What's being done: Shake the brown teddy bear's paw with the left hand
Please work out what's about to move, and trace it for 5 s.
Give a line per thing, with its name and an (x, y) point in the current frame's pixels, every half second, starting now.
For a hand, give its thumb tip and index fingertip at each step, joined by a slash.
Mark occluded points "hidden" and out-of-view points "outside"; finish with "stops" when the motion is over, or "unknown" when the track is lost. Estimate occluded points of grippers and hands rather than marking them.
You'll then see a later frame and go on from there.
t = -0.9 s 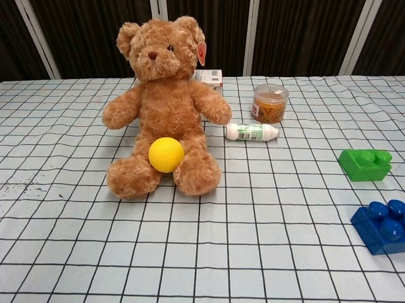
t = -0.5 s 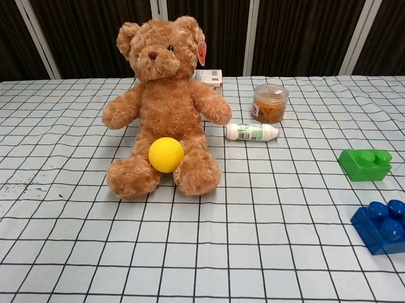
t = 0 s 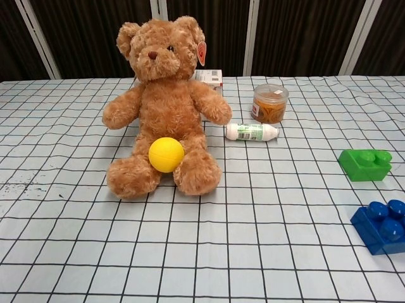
robot hand with orange thumb: outside outside (99, 84)/(102, 68) (104, 94)/(104, 80) (114, 106)/(110, 92) (122, 113)/(115, 99) (127, 113)/(117, 99) (129, 112)/(118, 100) (127, 110)/(117, 98) (124, 113)/(114, 101) (132, 109)/(121, 95)

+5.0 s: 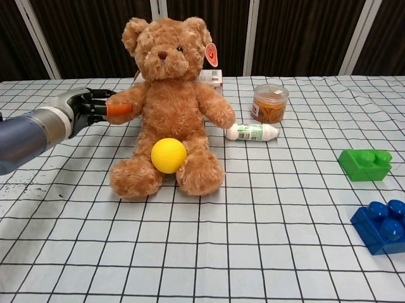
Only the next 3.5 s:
robot hand with orange thumb: (132, 109)/(121, 95) (130, 111)/(120, 97) (132, 120)/(120, 107) (136, 116)/(123, 102) (135, 112)/(124, 96) (112, 108)/(105, 84) (32, 112)/(29, 81) outside

